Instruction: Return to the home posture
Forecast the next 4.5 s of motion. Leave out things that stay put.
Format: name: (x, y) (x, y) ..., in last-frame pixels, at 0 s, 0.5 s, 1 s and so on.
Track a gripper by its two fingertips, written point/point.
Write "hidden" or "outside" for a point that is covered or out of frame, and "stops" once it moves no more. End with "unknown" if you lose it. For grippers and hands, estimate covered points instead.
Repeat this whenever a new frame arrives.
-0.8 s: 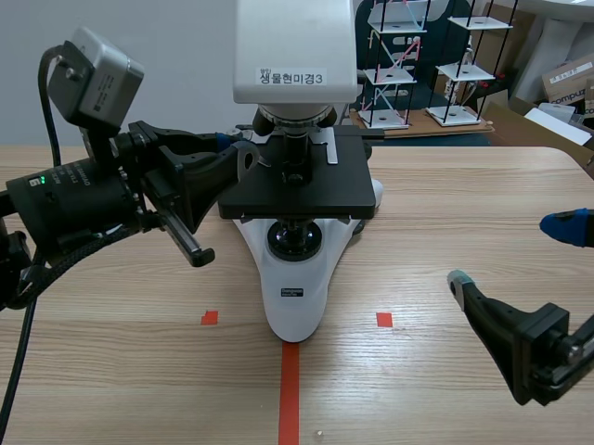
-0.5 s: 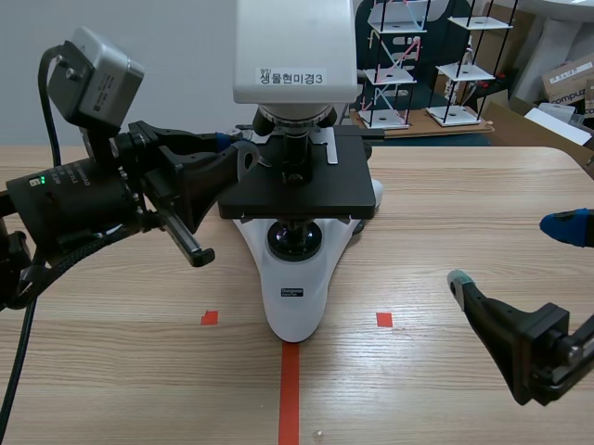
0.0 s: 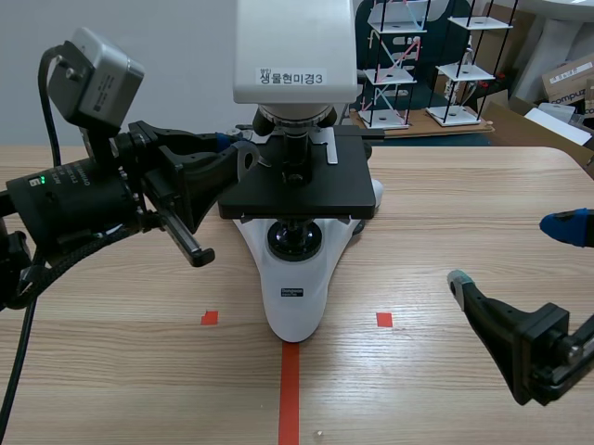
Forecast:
left gripper: (243, 143)/(253, 149) (227, 161)/(236, 166) (139, 198)/(163, 219) (53, 212)/(123, 269) (41, 215)/(121, 284) (51, 207)/(129, 278) (56, 201)/(133, 272) stops

